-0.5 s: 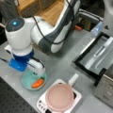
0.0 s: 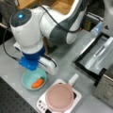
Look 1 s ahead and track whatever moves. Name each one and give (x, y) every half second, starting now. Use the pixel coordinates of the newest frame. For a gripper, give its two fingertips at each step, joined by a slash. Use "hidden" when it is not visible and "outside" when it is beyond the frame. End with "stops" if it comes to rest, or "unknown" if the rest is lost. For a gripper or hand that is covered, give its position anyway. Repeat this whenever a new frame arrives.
gripper: (35, 63)/(48, 71) (58, 64)/(72, 73) (72, 53)/(87, 61)

